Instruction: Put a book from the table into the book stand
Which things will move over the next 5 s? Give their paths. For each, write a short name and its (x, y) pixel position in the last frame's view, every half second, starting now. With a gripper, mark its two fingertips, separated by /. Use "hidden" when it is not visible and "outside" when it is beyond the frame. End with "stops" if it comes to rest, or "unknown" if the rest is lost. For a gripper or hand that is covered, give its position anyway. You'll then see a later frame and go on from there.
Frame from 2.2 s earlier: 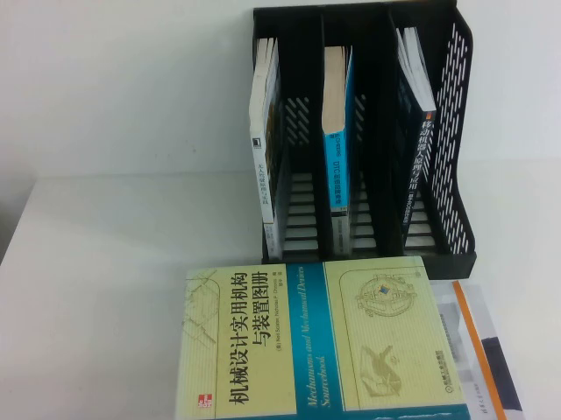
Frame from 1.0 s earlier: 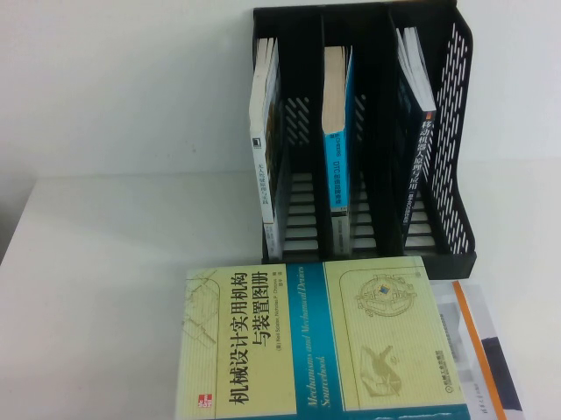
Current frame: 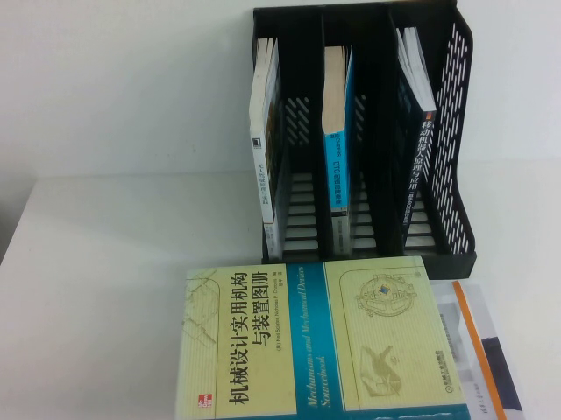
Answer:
robot's left gripper: outside outside outside outside outside (33, 340)/(34, 340) (133, 337)/(133, 337) (110, 321)/(110, 320) (109, 321)/(109, 321) (145, 373)/(162, 343) (202, 373)/(219, 335)
robot's right gripper: outside outside outside outside outside outside (549, 360)/(549, 360) (526, 358)/(526, 358) (498, 355)/(498, 355) (467, 356)/(467, 356) (448, 356)/(448, 356)

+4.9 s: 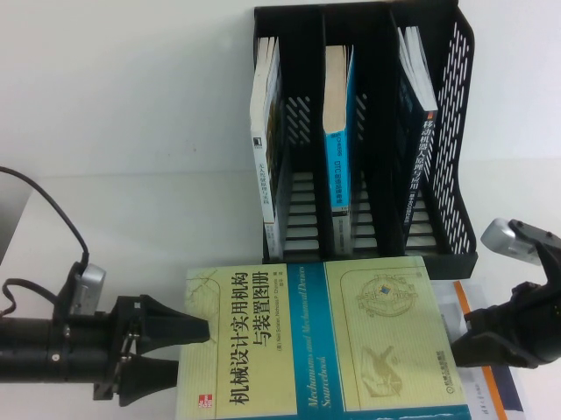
yellow and teal hardcover book: (316, 343) (315, 343) (307, 343) (300, 339) (268, 308) (236, 278) (229, 216) (253, 179) (272, 131) (278, 133) (280, 124)
robot's left gripper: (195, 371)/(212, 333) (205, 369)/(221, 331) (206, 364)/(221, 329) (209, 366)/(217, 352) (185, 313)/(195, 302) (207, 223)/(226, 219) (207, 121)/(231, 118) (243, 91)/(265, 88) (259, 13)/(281, 11) (280, 38)/(300, 38) (280, 15)/(300, 14)
robot's right gripper: (452, 357)/(452, 357) (443, 354)/(443, 354) (433, 358)/(433, 358) (440, 345)/(440, 345) (476, 279)/(476, 279) (482, 266)/(482, 266) (482, 265)/(482, 265) (483, 262)/(483, 262) (483, 262)/(483, 262) (482, 264)/(482, 264) (481, 266)/(481, 266)

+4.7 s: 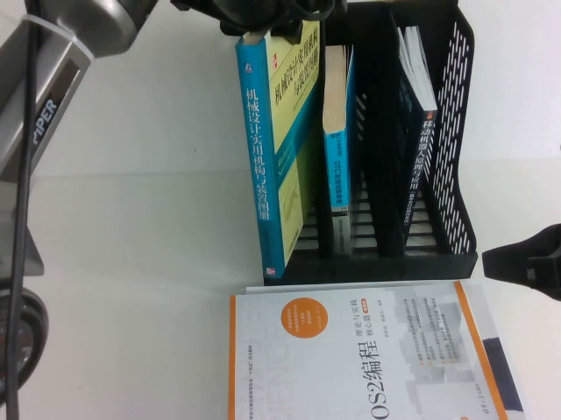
yellow and teal hardcover book: (280, 134) (280, 117) (283, 115) (283, 129) (281, 135) stops
black paperback book: (414, 130) (414, 130) (414, 130) (415, 131) (423, 133) (435, 136) (441, 137) stops
robot's left gripper: (282, 34)/(302, 33) outside (288, 10)/(307, 10) outside outside outside (218, 170)/(218, 170) (222, 234)/(222, 234) (179, 236)/(179, 236) outside outside
robot's right gripper: (482, 265)/(482, 265) (476, 273)/(476, 273) (474, 276)/(474, 276) (474, 276)/(474, 276) (486, 271)/(486, 271) outside outside outside outside outside outside

